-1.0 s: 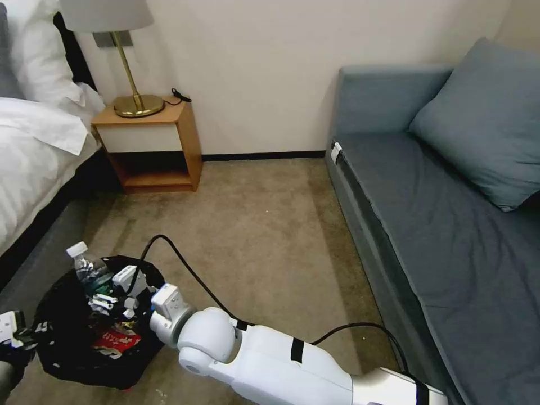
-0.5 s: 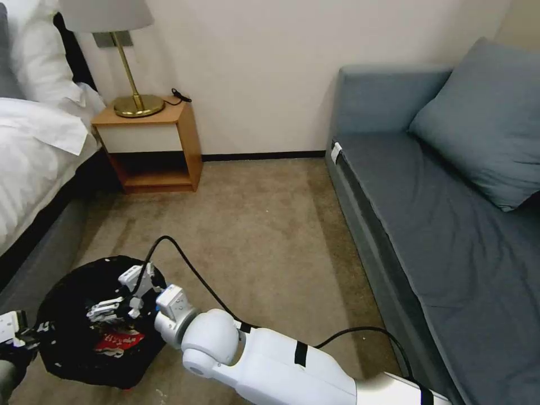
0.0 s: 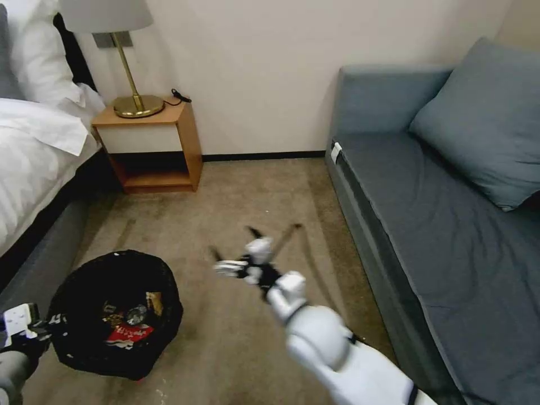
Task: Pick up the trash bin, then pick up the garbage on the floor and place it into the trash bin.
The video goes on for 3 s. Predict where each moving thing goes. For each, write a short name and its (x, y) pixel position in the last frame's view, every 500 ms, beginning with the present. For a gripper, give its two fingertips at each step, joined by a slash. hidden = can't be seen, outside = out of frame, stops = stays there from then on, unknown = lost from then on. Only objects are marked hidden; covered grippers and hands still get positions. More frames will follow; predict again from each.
robot's left gripper: (68, 308)/(70, 308) (73, 305)/(74, 305) (74, 307)/(75, 306) (71, 324)/(72, 323) (53, 330)/(66, 321) (43, 290)/(82, 276) (104, 270)/(150, 266)
robot's right gripper: (249, 228)/(213, 246) (341, 253)/(302, 262) (362, 264)/(321, 269) stops

